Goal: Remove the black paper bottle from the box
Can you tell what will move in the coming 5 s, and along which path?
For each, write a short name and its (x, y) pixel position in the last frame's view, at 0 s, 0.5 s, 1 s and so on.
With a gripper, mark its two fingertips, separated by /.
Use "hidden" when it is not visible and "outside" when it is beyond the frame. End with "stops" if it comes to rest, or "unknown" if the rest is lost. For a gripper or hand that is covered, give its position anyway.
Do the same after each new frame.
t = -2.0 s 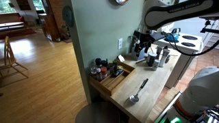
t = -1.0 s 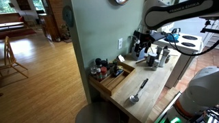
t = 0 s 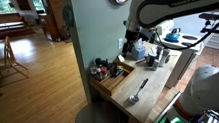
gripper: (129, 51)/(125, 57) (112, 52)/(109, 58) (106, 52)/(101, 58) (105, 52)/(100, 58) (101, 55)/(96, 61) (103, 56)/(97, 61) (103, 58)/(97, 63) (102, 59)/(95, 64) (100, 59)/(94, 64) (99, 61)/(95, 64) (99, 58)/(95, 61)

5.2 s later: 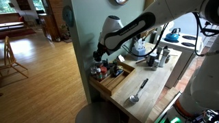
black-capped pepper bottle: (99, 65) (98, 59) (102, 51) (110, 44) (121, 44) (131, 49) (137, 53) (138, 53) (137, 55) (135, 57) (133, 58)
gripper: (100, 57)/(96, 60) (100, 51)/(95, 53) (104, 43)/(99, 44) (113, 34)/(108, 34) (125, 35)/(120, 35) (135, 44)/(130, 43) (142, 47)/(137, 46) (143, 48)/(137, 46) (142, 51)/(137, 50) (139, 52)/(134, 50) (137, 53)/(132, 51)

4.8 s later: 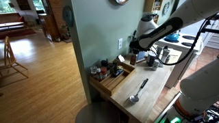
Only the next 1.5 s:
gripper: (138, 52)/(133, 51) (136, 54)/(131, 53) (137, 53)/(130, 51) (137, 55)/(129, 53)

